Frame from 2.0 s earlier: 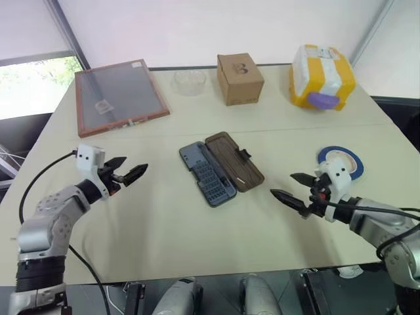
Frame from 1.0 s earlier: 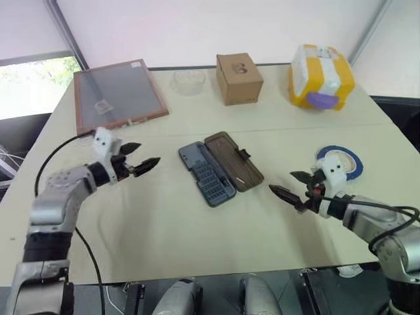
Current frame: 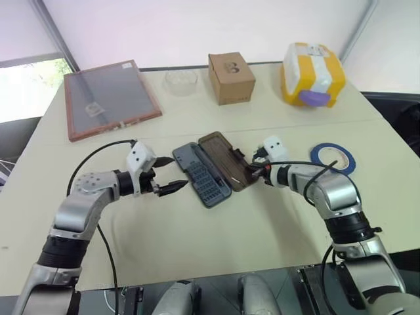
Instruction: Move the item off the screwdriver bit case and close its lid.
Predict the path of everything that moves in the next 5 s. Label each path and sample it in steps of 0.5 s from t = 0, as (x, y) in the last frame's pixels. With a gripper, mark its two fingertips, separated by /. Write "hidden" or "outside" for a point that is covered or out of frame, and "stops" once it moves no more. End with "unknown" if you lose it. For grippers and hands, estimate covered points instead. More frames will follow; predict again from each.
screwdriver bit case with hinged lid: (215, 169) (214, 183) (203, 188) (200, 185) (200, 190) (203, 190) (208, 189) stops
left gripper: (175, 159)/(188, 181) (173, 160)/(186, 181) (173, 166)/(187, 188) (173, 163)/(186, 185) (173, 158)/(188, 178) (174, 181)/(185, 205) (180, 202)/(181, 205) (181, 204)/(182, 206) (183, 207)/(183, 209) (184, 209)/(184, 211) (186, 205)/(188, 208)
right gripper: (249, 162)/(245, 169) (243, 159)/(244, 163) (222, 158)/(222, 161) (216, 155)/(218, 158) (215, 142)/(217, 172) (241, 126)/(229, 155) (245, 133)/(230, 157) (232, 151)/(220, 168) (227, 162)/(223, 169) (223, 160)/(223, 163) (219, 159)/(224, 166)

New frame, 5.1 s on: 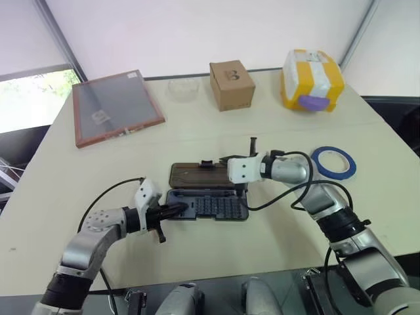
screwdriver bit case with hinged lid: (207, 192) (206, 191) (205, 190) (204, 189) (203, 188) (206, 182) (207, 180) (204, 178) (202, 177) (204, 178) (206, 182)
left gripper: (187, 204)/(188, 207) (183, 203)/(184, 205) (182, 203)/(183, 205) (182, 202)/(182, 205) (182, 202)/(182, 204) (183, 200)/(184, 203) (177, 191)/(178, 193) (166, 163)/(168, 165) (169, 155)/(171, 157) (177, 156)/(178, 158) (185, 157)/(186, 158)
right gripper: (219, 159)/(224, 167) (229, 136)/(220, 156) (229, 143)/(221, 158) (224, 155)/(221, 164) (221, 162)/(222, 166) (222, 150)/(223, 153) (224, 148)/(225, 151) (224, 147)/(225, 150) (222, 144)/(225, 153) (237, 127)/(235, 153) (253, 125)/(242, 156)

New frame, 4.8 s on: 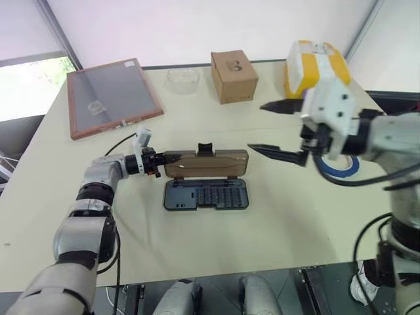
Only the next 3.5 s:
screwdriver bit case with hinged lid: (206, 180) (207, 185) (208, 190) (208, 192) (208, 192) (206, 193) (206, 194) (210, 196)
left gripper: (180, 155)/(182, 157) (191, 159)/(192, 161) (202, 163)/(203, 165) (209, 169)/(210, 172) (211, 173)/(211, 176) (209, 174)/(210, 177) (208, 175)/(209, 178) (210, 169)/(210, 172)
right gripper: (260, 108)/(247, 145) (242, 150)/(235, 173) (224, 193)/(222, 202) (208, 208)/(209, 211) (201, 204)/(202, 207) (198, 203)/(199, 206) (198, 205)/(199, 208) (219, 217)/(219, 220)

